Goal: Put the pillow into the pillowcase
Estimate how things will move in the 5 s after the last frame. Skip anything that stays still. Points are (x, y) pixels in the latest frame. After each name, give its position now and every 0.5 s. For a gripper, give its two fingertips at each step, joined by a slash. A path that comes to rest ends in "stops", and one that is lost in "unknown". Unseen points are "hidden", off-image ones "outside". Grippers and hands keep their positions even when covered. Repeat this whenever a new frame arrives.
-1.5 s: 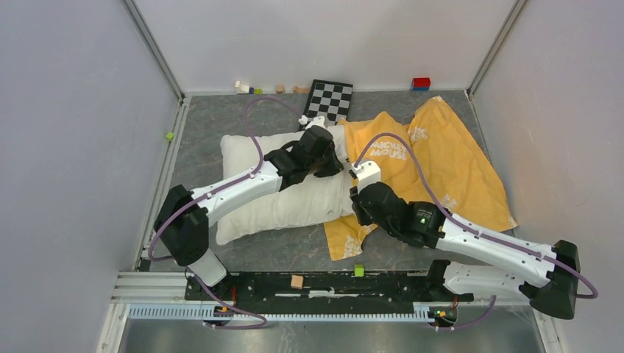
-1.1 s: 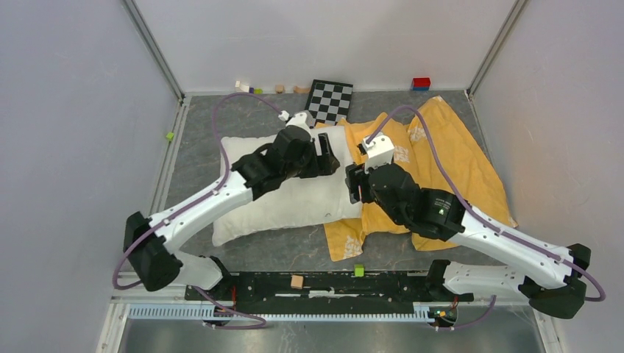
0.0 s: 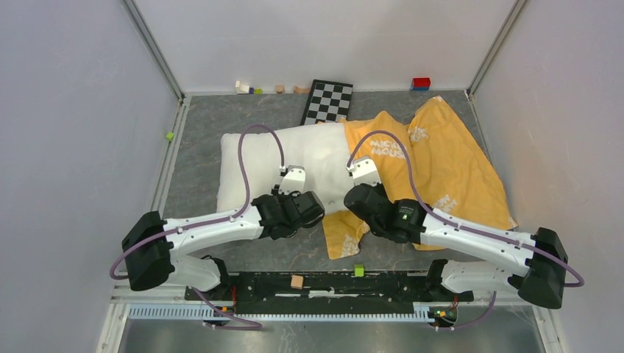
white pillow: (294, 177) (302, 183) (309, 188) (314, 192) (314, 191) (314, 190) (316, 187) (317, 183) (314, 174) stops
orange and blue pillowcase: (424, 176) (421, 179) (418, 183) (417, 185) (418, 180) (419, 176) (412, 168) (404, 158) (390, 156) (390, 150) (392, 147)
robot's left gripper: (280, 206)/(287, 207) (285, 178)/(285, 178) (305, 170)/(305, 170) (303, 160)/(303, 160) (302, 159)/(302, 159) (303, 159)/(303, 159) (306, 158)/(306, 158) (310, 144)/(310, 144) (278, 116)/(303, 107) (256, 180)/(281, 172) (267, 182)/(283, 175)
robot's right gripper: (370, 193)/(370, 193) (379, 161)/(379, 161) (368, 135)/(368, 135) (342, 119)/(369, 109) (358, 174)/(387, 164) (370, 183)/(398, 178) (366, 156)/(366, 156) (330, 116)/(330, 116) (320, 95)/(347, 86) (342, 162)/(368, 148) (357, 158)/(362, 156)

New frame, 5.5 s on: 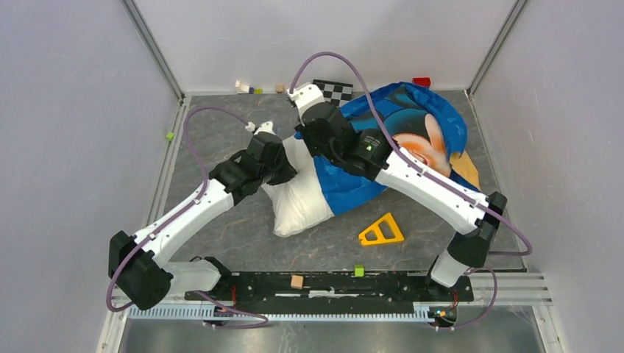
white pillow: (330, 173) (332, 175) (332, 175) (332, 175) (334, 191) (341, 201) (343, 198) (340, 191) stops
orange and blue pillowcase: (393, 145) (395, 157) (395, 155) (395, 154) (406, 180) (428, 173) (431, 164) (429, 161) stops
yellow plastic triangle: (383, 232) (383, 232) (383, 232) (383, 232) (383, 232) (393, 252) (398, 260) stops
robot's left gripper: (294, 172)/(294, 172) (292, 178)/(292, 178) (292, 177)/(292, 177) (292, 177)/(292, 177) (296, 175)/(296, 175) (299, 173)/(326, 174) (278, 184)/(306, 186) (269, 196)/(293, 191) (276, 193)/(292, 189) (277, 193)/(292, 189) (284, 191)/(290, 189)
robot's right gripper: (311, 135)/(311, 135) (338, 165)/(364, 153) (351, 202)/(373, 191) (358, 186)/(359, 186) (333, 181)/(333, 181) (362, 104)/(362, 104) (349, 116)/(349, 116) (374, 124)/(388, 120) (385, 151)/(392, 149) stops

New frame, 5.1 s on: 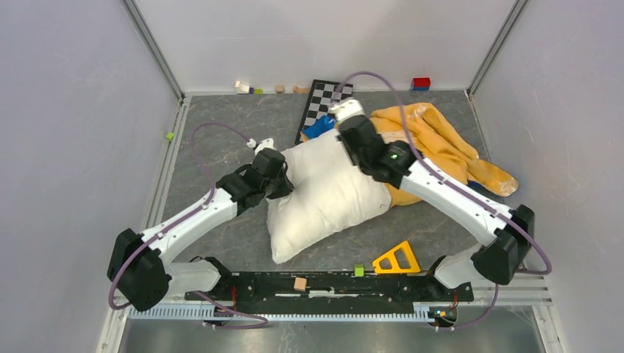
white pillow: (336, 188) (338, 185) (340, 182) (341, 179) (343, 176) (351, 176) (350, 164) (349, 155) (349, 149) (349, 142) (348, 140)
orange and blue pillowcase: (428, 156) (423, 153) (418, 151) (415, 149) (421, 149) (427, 152) (411, 132) (405, 122) (406, 122) stops
robot's left gripper: (292, 188)/(292, 188) (299, 176)/(299, 176) (299, 174)/(299, 174) (299, 174)/(299, 174) (294, 172)/(294, 172) (301, 166)/(317, 163) (298, 173)/(326, 179) (310, 169)/(310, 169) (314, 159)/(314, 159) (315, 146)/(315, 146) (315, 146)/(315, 146)
robot's right gripper: (356, 146)/(356, 146) (344, 148)/(350, 145) (386, 183)/(401, 180) (399, 200)/(414, 197) (379, 160)/(379, 160) (375, 134)/(375, 134) (360, 119)/(360, 119) (352, 115)/(352, 115) (339, 111)/(342, 110) (380, 127)/(414, 121) (395, 167)/(423, 164)

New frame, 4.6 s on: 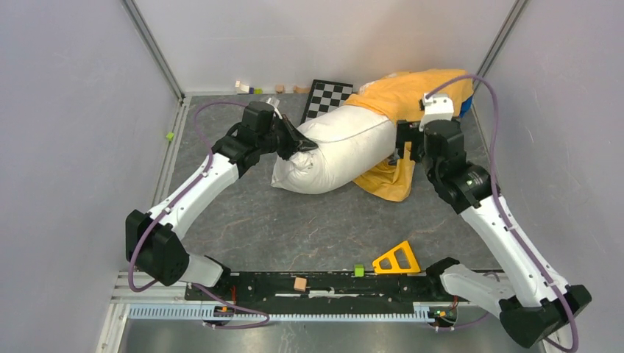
white pillow: (349, 141) (347, 140) (346, 138) (344, 148) (342, 164) (336, 161) stops
orange and blue pillowcase: (407, 121) (407, 116) (408, 111) (411, 116) (409, 138) (401, 135) (399, 132) (399, 130) (395, 125) (386, 133) (383, 137)
robot's left gripper: (315, 146)/(315, 146) (315, 146)/(315, 146) (315, 146)/(315, 146) (331, 140)/(331, 140) (288, 137)/(309, 127) (246, 136)/(272, 126) (273, 181)/(293, 170) (291, 169)/(292, 169) (298, 173)/(298, 173) (293, 173)/(293, 173) (292, 173)/(292, 173)
robot's right gripper: (399, 139)/(432, 136) (395, 160)/(421, 157) (406, 144)/(406, 144) (366, 99)/(366, 99) (333, 114)/(337, 112) (329, 106)/(359, 94) (333, 164)/(359, 148) (347, 142)/(347, 142) (292, 141)/(292, 141) (316, 148)/(340, 132) (348, 203)/(369, 187)

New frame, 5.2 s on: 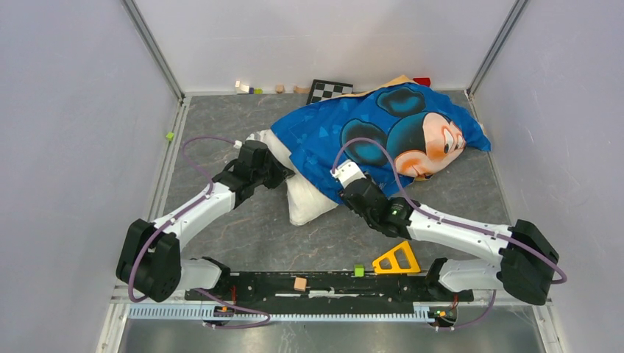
white pillow: (337, 157) (343, 167) (345, 170) (347, 174) (347, 178) (345, 178) (343, 179) (340, 179) (341, 177) stops
orange and blue pillowcase: (383, 137) (400, 154) (395, 139) (391, 124) (386, 112) (383, 111) (380, 114) (376, 117) (386, 123) (395, 128) (391, 128)
robot's left gripper: (292, 173)/(292, 173) (296, 172)/(296, 172) (301, 184)/(315, 179) (295, 174)/(319, 172) (297, 183)/(297, 183) (292, 181)/(292, 181) (292, 180)/(292, 180) (292, 173)/(292, 173) (285, 152)/(292, 148) (269, 163)/(293, 155) (291, 208)/(316, 206)
robot's right gripper: (356, 198)/(367, 189) (319, 174)/(319, 174) (330, 103)/(330, 103) (317, 127)/(317, 127) (318, 116)/(335, 108) (343, 133)/(359, 121) (362, 127)/(366, 125) (312, 153)/(312, 153) (332, 152)/(340, 146) (339, 157)/(368, 143) (373, 181)/(403, 171)

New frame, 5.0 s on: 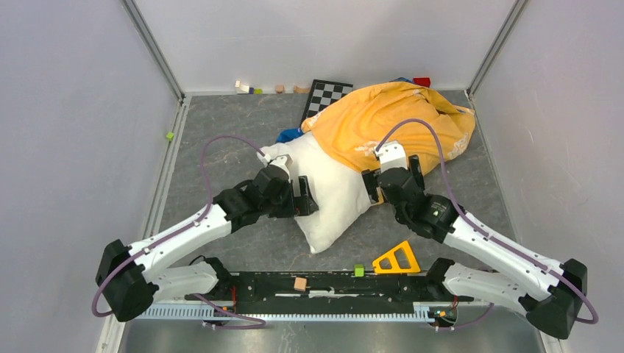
white pillow: (342, 175) (342, 174) (343, 165) (343, 162) (344, 160) (344, 159) (344, 158) (344, 158) (343, 158) (340, 157) (337, 157)
orange and blue pillowcase: (391, 128) (391, 128) (389, 122) (389, 125) (382, 117) (376, 112) (376, 115) (376, 117) (375, 117) (373, 115) (371, 113)
robot's left gripper: (292, 209)/(316, 207) (305, 206)/(315, 203) (312, 194)/(312, 194) (315, 187)/(315, 187) (305, 182)/(329, 180) (314, 169)/(341, 170) (320, 173)/(320, 173) (316, 170)/(316, 170) (313, 169)/(313, 169) stops
robot's right gripper: (374, 182)/(404, 173) (383, 189)/(404, 184) (368, 167)/(368, 167) (337, 150)/(337, 150) (324, 123)/(324, 123) (315, 124)/(315, 124) (324, 124)/(341, 115) (363, 150)/(380, 143) (375, 147)/(391, 142) (376, 150)/(389, 146) (354, 154)/(354, 154)

